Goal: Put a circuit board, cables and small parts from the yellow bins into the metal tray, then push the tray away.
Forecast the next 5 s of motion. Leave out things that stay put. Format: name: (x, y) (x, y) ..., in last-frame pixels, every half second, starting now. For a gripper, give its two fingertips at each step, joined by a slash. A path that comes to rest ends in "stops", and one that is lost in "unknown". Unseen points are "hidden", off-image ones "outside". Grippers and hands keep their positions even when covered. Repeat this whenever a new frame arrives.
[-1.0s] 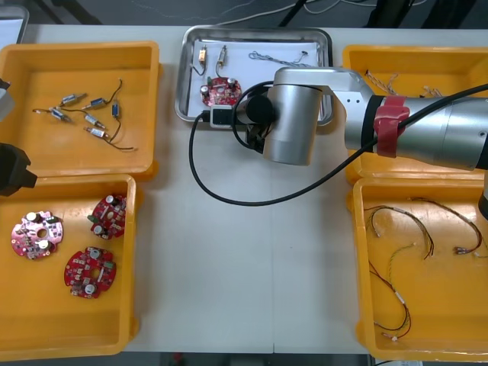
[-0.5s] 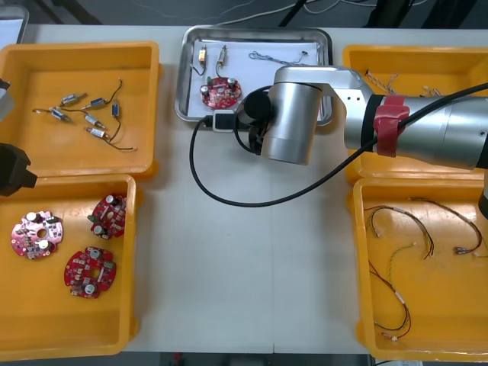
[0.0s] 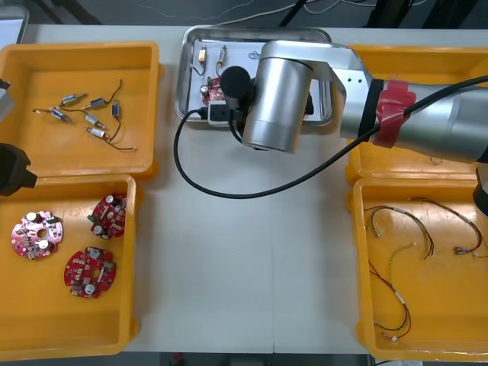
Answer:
robot's right gripper: (262, 134)/(263, 111) (279, 123)/(288, 98) (344, 117)/(368, 100) (402, 129)/(432, 123) (445, 156)/(476, 156) (474, 192)/outside (466, 195)/outside (461, 204)/outside (455, 200)/(483, 202) stops

